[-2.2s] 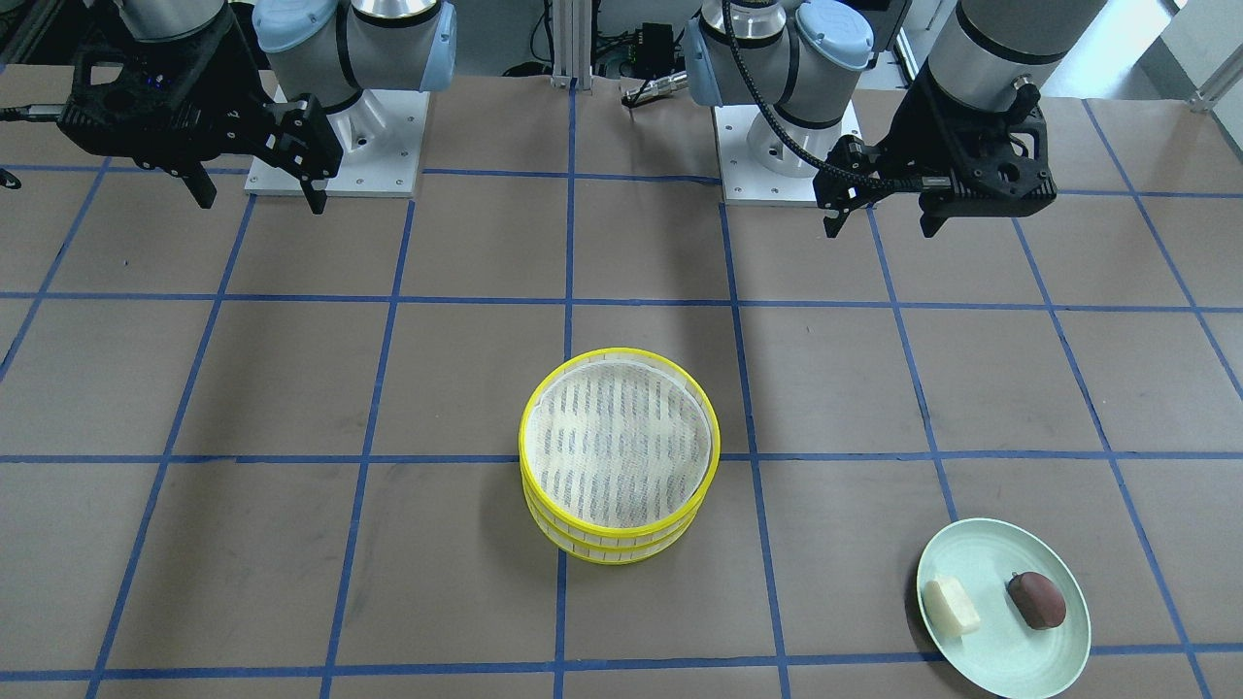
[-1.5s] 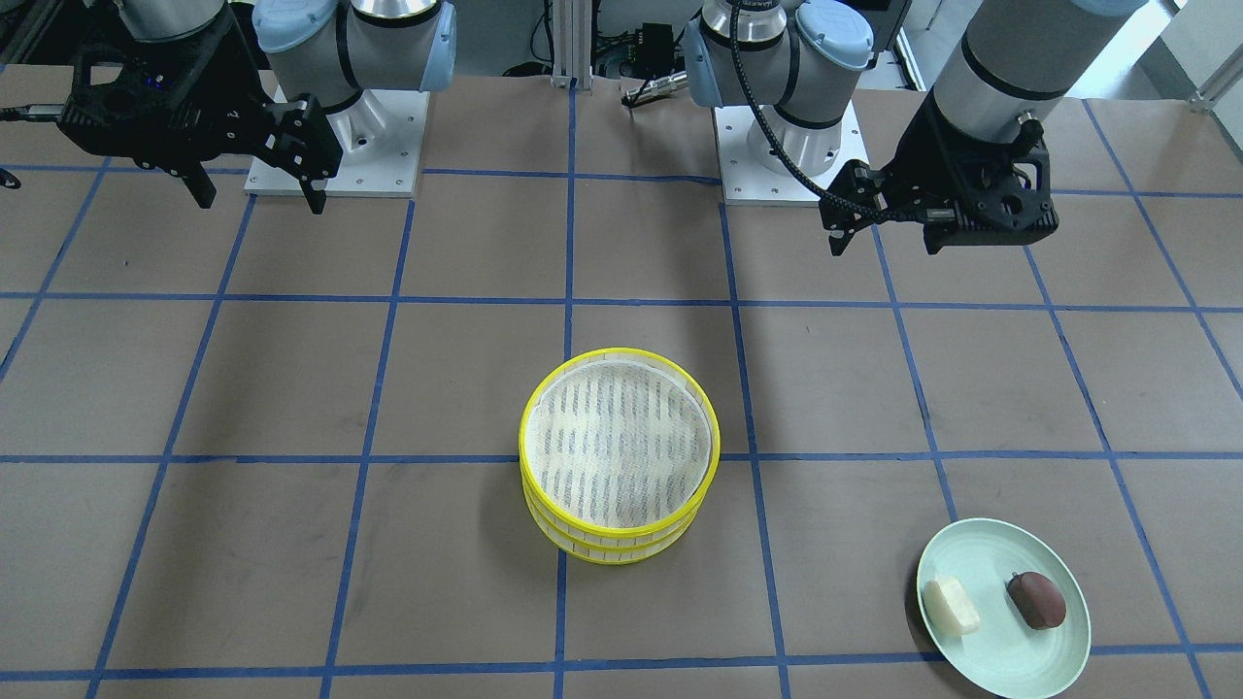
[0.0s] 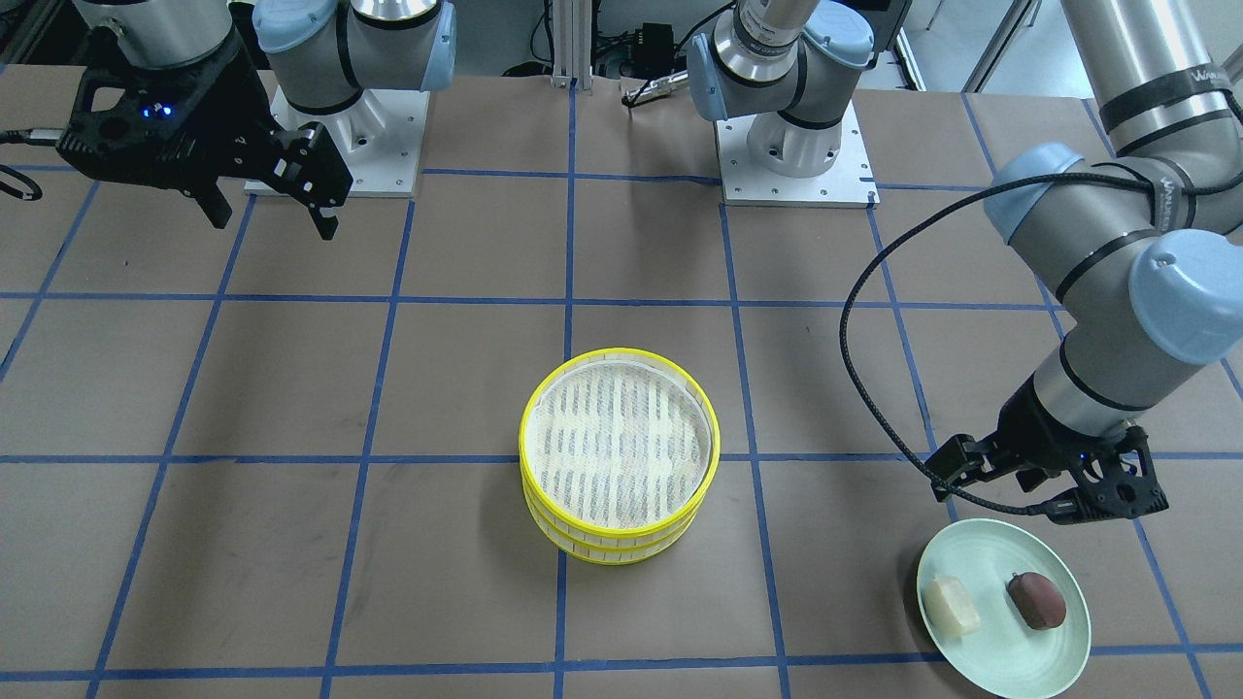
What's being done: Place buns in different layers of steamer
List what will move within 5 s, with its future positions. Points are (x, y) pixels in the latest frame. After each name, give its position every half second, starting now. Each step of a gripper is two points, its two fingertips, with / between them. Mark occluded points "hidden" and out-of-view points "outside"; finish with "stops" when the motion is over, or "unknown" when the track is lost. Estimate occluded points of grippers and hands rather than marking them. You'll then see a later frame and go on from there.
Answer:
yellow-rimmed steamer layer: (620, 449) (620, 449) (620, 449) (620, 449) (622, 441) (569, 400) (471, 335) (374, 270) (346, 236) (340, 224) (340, 222)
white bun: (952, 608) (952, 608) (952, 608) (952, 608) (952, 608) (953, 597) (955, 579) (957, 560) (840, 494) hidden hidden
robot's left gripper: (1016, 485)/(938, 494) (1013, 552)/(939, 562) (1015, 586)/(946, 597) (998, 605)/(936, 617) (988, 611)/(933, 621) (975, 614)/(929, 623) (947, 621)/(936, 622) (962, 583)/(955, 584) (867, 494)/(861, 494) (693, 437)/(687, 437) (633, 428)/(628, 427)
robot's right gripper: (331, 236)/(232, 224) (448, 311)/(355, 298) (557, 403)/(478, 390) (559, 426)/(491, 415) (535, 424)/(519, 421) (516, 410)/(508, 409) (381, 354)/(372, 352) (260, 249)/(250, 248) (228, 206)/(218, 204) (229, 195)/(219, 193) (231, 194)/(221, 192)

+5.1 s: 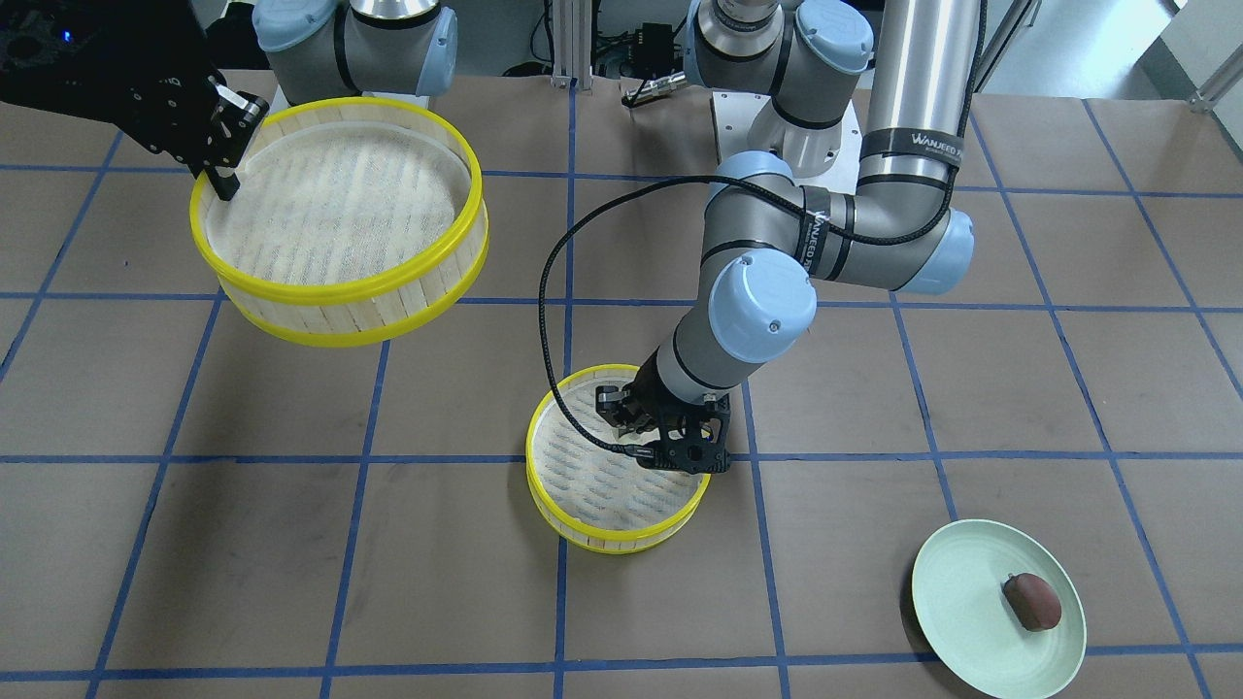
yellow-rimmed steamer layer: (340, 221) (340, 221) (341, 222) (365, 239) (394, 259) (488, 340) (583, 421) (625, 446) (627, 435) stops
robot's left gripper: (628, 430)/(622, 429) (615, 434)/(592, 433) (652, 438)/(583, 435) (680, 445)/(607, 443) (801, 450)/(720, 449) (982, 469)/(902, 473) (1053, 523)/(980, 537) (1045, 566)/(978, 582) (1056, 572)/(994, 587) (1067, 588)/(1004, 602) (1059, 592)/(1000, 605)
robot's right gripper: (231, 194)/(221, 192) (232, 194)/(222, 192) (231, 194)/(221, 192) (244, 190)/(234, 188) (287, 243)/(278, 241) (425, 372)/(416, 371) (507, 433)/(499, 431) (532, 434)/(524, 432) (534, 413)/(526, 412) (532, 411)/(522, 409) (551, 413)/(500, 404)

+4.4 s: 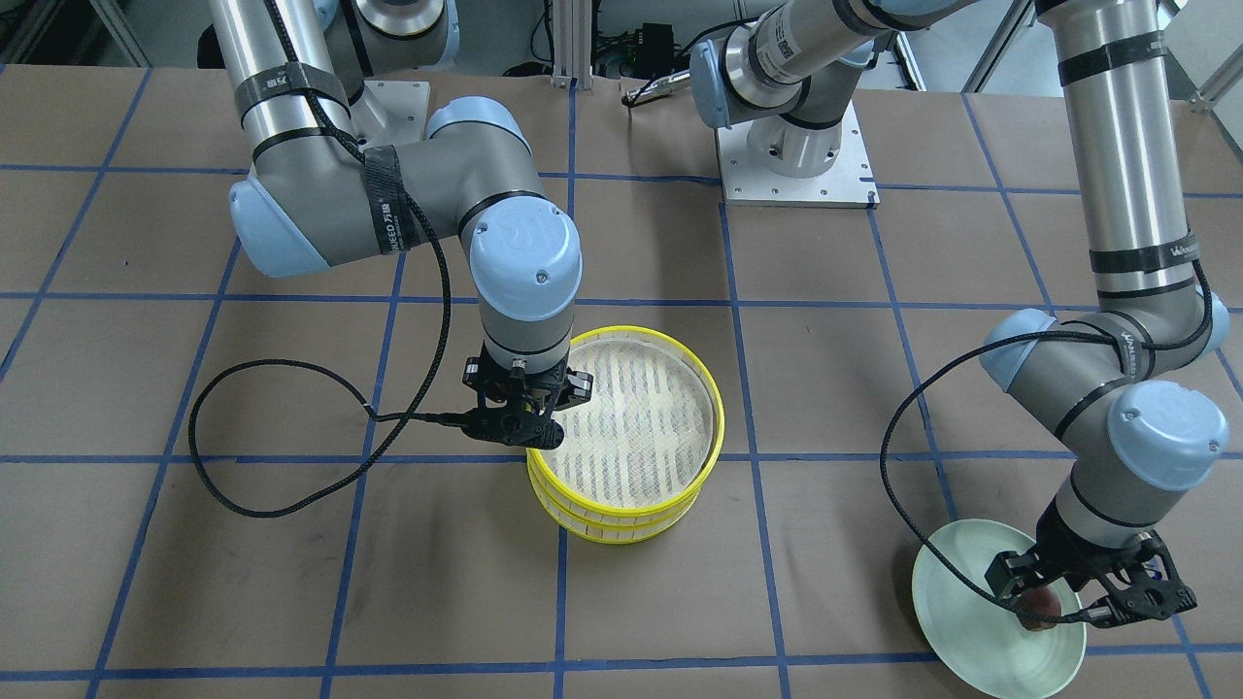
brown bun: (1035, 600) (1035, 600) (1034, 599) (1007, 575) (970, 547) (772, 462) (645, 407) (601, 406) (580, 425) (573, 421) (566, 417)
robot's left gripper: (1067, 586)/(1004, 600) (1061, 592)/(1001, 605) (1048, 596)/(1007, 605) (1038, 594)/(1025, 597) (975, 533)/(963, 535) (778, 447)/(769, 449) (634, 384)/(626, 385) (627, 391)/(599, 395) (669, 398)/(593, 412) (751, 388)/(671, 401) (861, 305)/(772, 312)
robot's right gripper: (532, 410)/(523, 409) (547, 412)/(505, 405) (536, 402)/(453, 387) (394, 315)/(298, 296) (321, 216)/(222, 199) stops

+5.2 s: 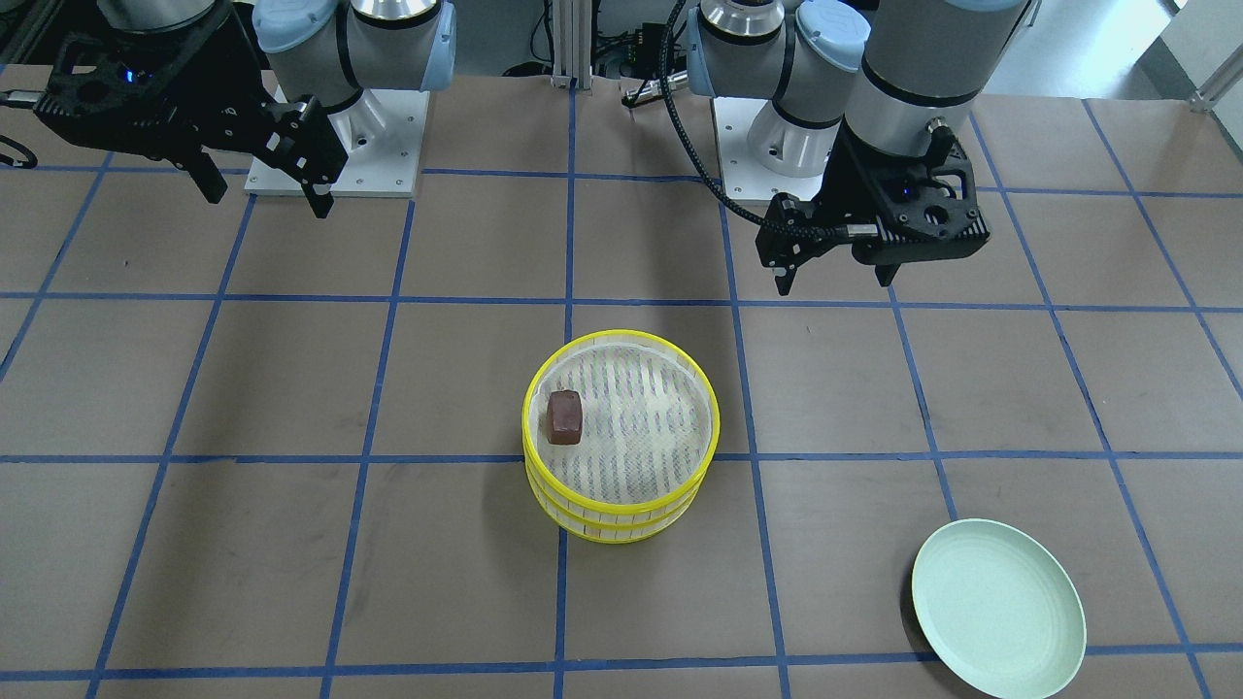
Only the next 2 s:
robot's left gripper: (876, 280)/(785, 288) (863, 256)/(773, 261) (844, 240)/(755, 241) (841, 236)/(752, 233) (841, 230)/(752, 226)

